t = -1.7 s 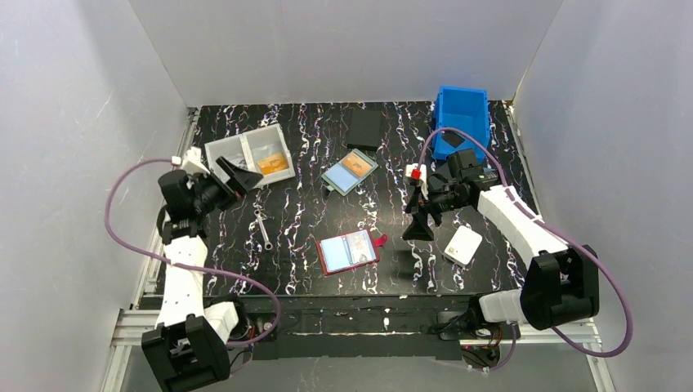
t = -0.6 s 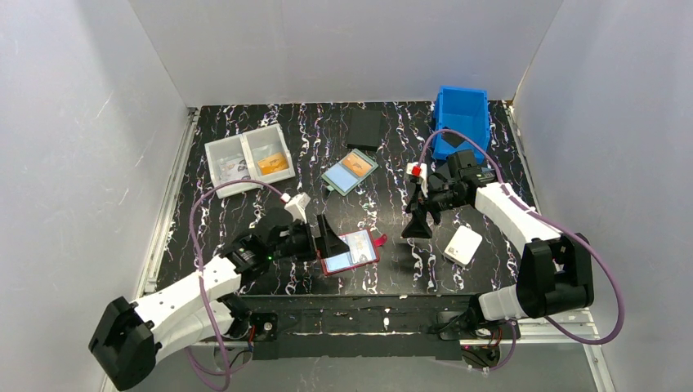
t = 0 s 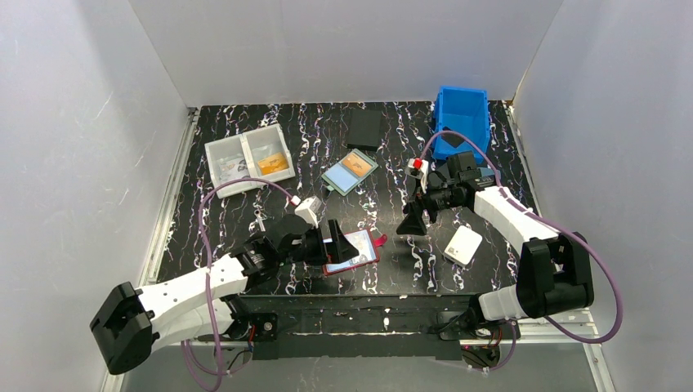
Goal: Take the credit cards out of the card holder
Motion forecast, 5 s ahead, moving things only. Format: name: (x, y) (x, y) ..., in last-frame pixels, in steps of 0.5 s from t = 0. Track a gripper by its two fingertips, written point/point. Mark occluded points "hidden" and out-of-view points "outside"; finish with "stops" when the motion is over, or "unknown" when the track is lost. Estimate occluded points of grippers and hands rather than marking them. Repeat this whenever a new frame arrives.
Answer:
robot's left gripper: (334, 253)/(358, 251) (341, 250)/(365, 249) (347, 250)/(360, 248) (346, 253)/(355, 252) stops
robot's right gripper: (396, 230)/(403, 211) (391, 227)/(399, 213) (380, 233)/(382, 229) (367, 251)/(369, 250) (365, 252)/(370, 249) (361, 251)/(365, 249) (361, 248)/(365, 247) (364, 246)/(369, 243) (363, 246)/(368, 244) (361, 244)/(366, 244) (359, 239)/(363, 240)

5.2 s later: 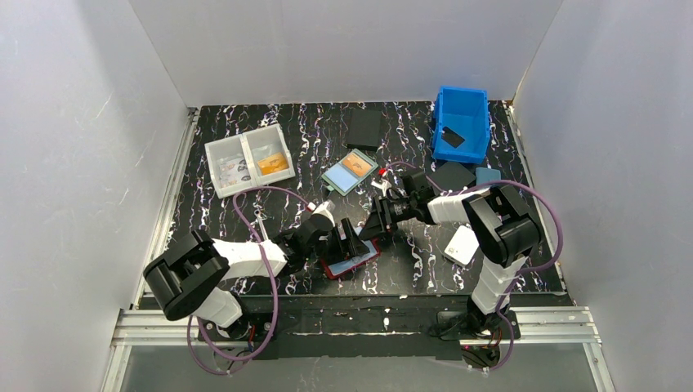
red card holder: (350, 254) (353, 257) (351, 261) (341, 259) (331, 259) (331, 259) (323, 264) (323, 265) (333, 259) (338, 257) (339, 257)
silver credit card with black stripe: (361, 249) (364, 251) (362, 255) (352, 254) (342, 253) (342, 253) (333, 261) (331, 262) (339, 257) stops
robot's left gripper: (350, 257)/(368, 251) (354, 258)/(371, 253) (350, 265)/(360, 261) (340, 261)/(353, 253) (330, 262)/(338, 258) (330, 264)/(332, 263) (317, 270)/(326, 265) (324, 270)/(324, 269) (339, 262)/(340, 262) (329, 262)/(337, 258) (331, 260)/(331, 260)
robot's right gripper: (357, 238)/(361, 239) (348, 242)/(352, 243) (344, 243)/(349, 242) (358, 245)/(362, 236) (362, 246)/(364, 239) (359, 253)/(361, 247) (354, 265)/(356, 261) (348, 270)/(348, 269) (354, 261)/(354, 261) stops

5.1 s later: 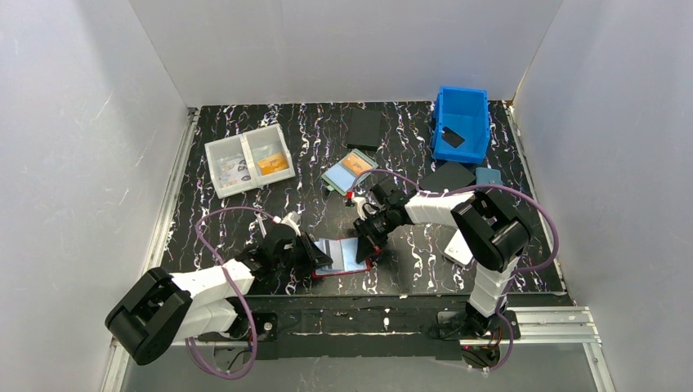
red card holder: (339, 257) (334, 255) (339, 247) (346, 245) (350, 245) (351, 244) (352, 244) (354, 245) (358, 245) (363, 242) (366, 239)
silver credit card with black stripe: (341, 254) (336, 251) (340, 243) (347, 241) (350, 241) (351, 240) (352, 240) (355, 241) (359, 241) (363, 238) (366, 236)
robot's left gripper: (330, 260)/(332, 259) (329, 257)/(329, 256) (335, 250)/(335, 250) (342, 247)/(342, 247) (344, 246)/(345, 246) (345, 246)/(345, 246) (345, 246)/(346, 246) (347, 245)/(347, 245) (350, 247)/(350, 247) (356, 246)/(356, 245) (361, 242)/(362, 242)
robot's right gripper: (358, 260)/(358, 260) (359, 260)/(359, 260) (365, 249)/(365, 248) (366, 246)/(366, 245) (367, 245)/(366, 244) (368, 246)/(368, 245) (369, 245)/(369, 244) (370, 244)/(370, 243) (370, 245)/(369, 244) (368, 240)/(368, 238) (368, 237)/(368, 234)

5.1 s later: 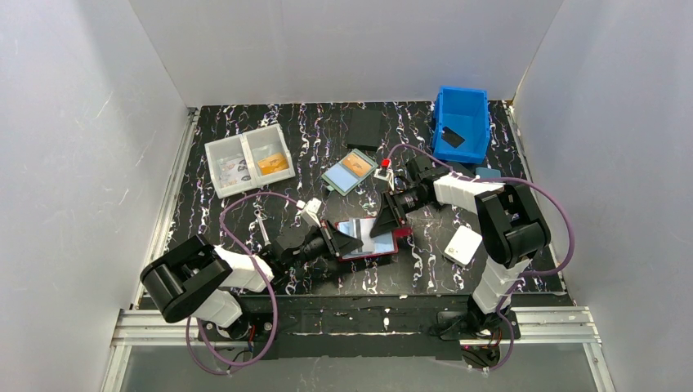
red card holder: (367, 238) (368, 240) (364, 243) (345, 251) (333, 255) (344, 251) (354, 249) stops
silver credit card with black stripe: (367, 235) (368, 237) (369, 240) (370, 242) (373, 240) (383, 231) (396, 223) (403, 226) stops
robot's left gripper: (362, 241)/(362, 241) (358, 243)/(361, 242) (354, 243)/(354, 243) (337, 245)/(337, 245) (332, 246)/(333, 246) (348, 235)/(352, 234) (343, 238)/(356, 232) (362, 237)/(368, 213) (378, 243)/(383, 216) (388, 241)/(392, 221) (395, 232)/(395, 230)
robot's right gripper: (369, 234)/(369, 233) (371, 236)/(371, 236) (371, 239)/(371, 239) (374, 241)/(374, 241) (376, 237)/(376, 237) (389, 227)/(389, 227) (401, 222)/(401, 222) (407, 227)/(407, 227) stops

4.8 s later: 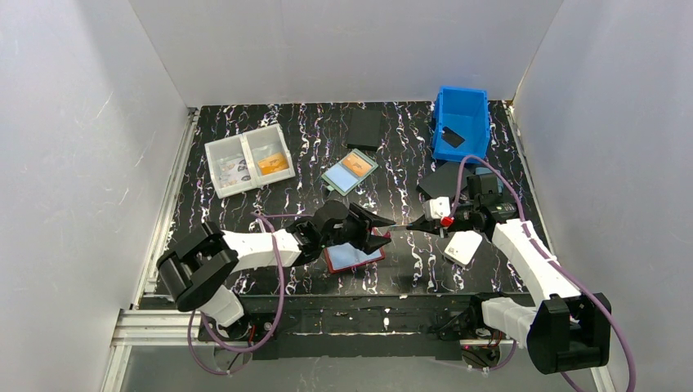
silver credit card with black stripe: (400, 227) (400, 233) (377, 231) (354, 228) (362, 230) (376, 230) (382, 234) stops
robot's left gripper: (391, 238)/(394, 223) (397, 229)/(397, 228) (361, 223)/(362, 222) (347, 212)/(348, 211) (362, 216)/(363, 216) (381, 213)/(382, 213) (389, 221)/(390, 221) (385, 219)/(386, 220) (356, 212)/(372, 223) (359, 233)/(371, 236) (382, 229)/(382, 230)
robot's right gripper: (406, 227)/(406, 227) (407, 235)/(407, 232) (412, 264)/(404, 231) (406, 249)/(400, 222) (398, 243)/(392, 224) (392, 238)/(386, 226) (383, 233)/(382, 230) stops

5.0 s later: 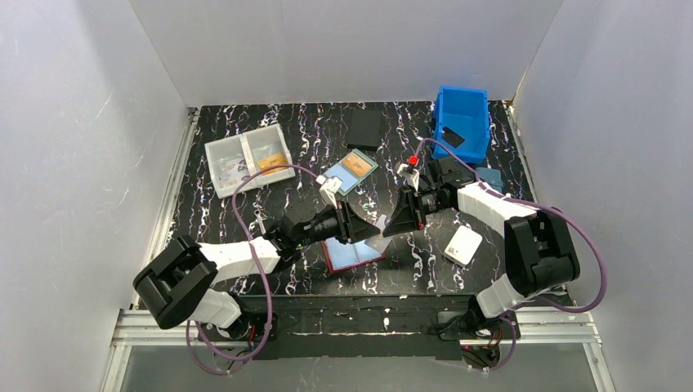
silver credit card with black stripe: (380, 235) (369, 230) (312, 208) (237, 175) (236, 173) stops
robot's left gripper: (376, 229)/(380, 229) (372, 232)/(372, 233) (295, 208)/(296, 209) (237, 178)/(238, 179) (232, 172)/(233, 172) (235, 163)/(235, 164) (236, 170)/(237, 171) (238, 175)/(239, 176) (234, 165)/(236, 167) (221, 136)/(236, 138) (272, 204)/(276, 189)
robot's right gripper: (382, 232)/(382, 232) (385, 237)/(381, 227) (386, 233)/(389, 215) (388, 231)/(392, 213) (392, 227)/(395, 210) (394, 227)/(395, 211) (394, 228)/(394, 211) (394, 228)/(394, 211) (394, 228)/(394, 211) (395, 228)/(397, 211) (393, 237)/(399, 220)

